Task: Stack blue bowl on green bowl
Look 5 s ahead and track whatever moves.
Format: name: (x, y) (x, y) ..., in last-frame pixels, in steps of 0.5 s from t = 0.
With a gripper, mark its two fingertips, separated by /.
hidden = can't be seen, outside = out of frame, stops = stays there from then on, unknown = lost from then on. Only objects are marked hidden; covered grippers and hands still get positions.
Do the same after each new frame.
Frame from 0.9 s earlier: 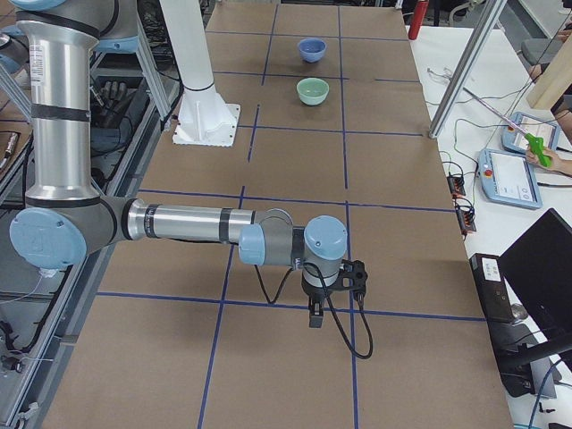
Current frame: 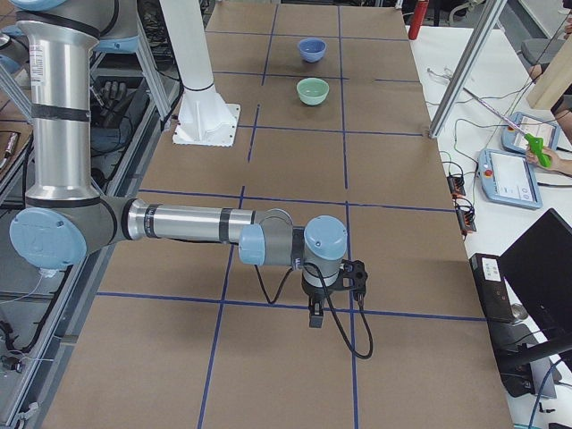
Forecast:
blue bowl: (312, 50) (312, 50) (312, 50) (312, 50) (312, 50) (310, 41) (308, 31) (307, 25) (312, 38) (317, 50) (319, 63)
robot's left gripper: outside (323, 4)/(322, 12) (313, 22)/(313, 29) (308, 38)/(308, 45) (307, 46)/(308, 51) (307, 49)/(307, 49) (303, 39)/(303, 39) (307, 16)/(307, 16) (314, 8)/(314, 8) (312, 35)/(312, 35) (313, 64)/(313, 64)

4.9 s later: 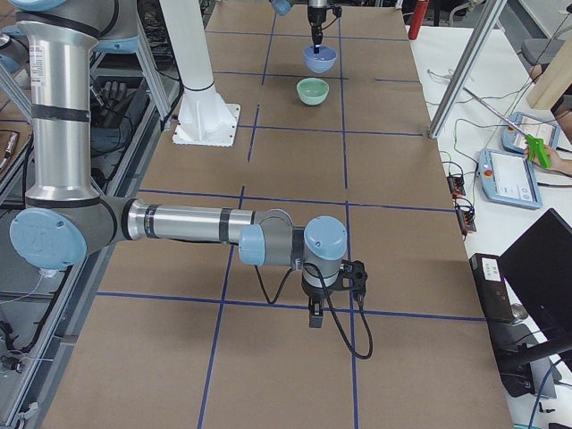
blue bowl: (320, 59) (316, 73) (314, 80) (313, 85) stops
robot's left gripper: (313, 57)/(314, 58) (310, 72)/(311, 73) (308, 75)/(309, 75) (307, 73)/(308, 77) (313, 57)/(314, 62) (332, 30)/(328, 37) (339, 5)/(333, 14) outside/(322, 2) outside/(318, 1) stops

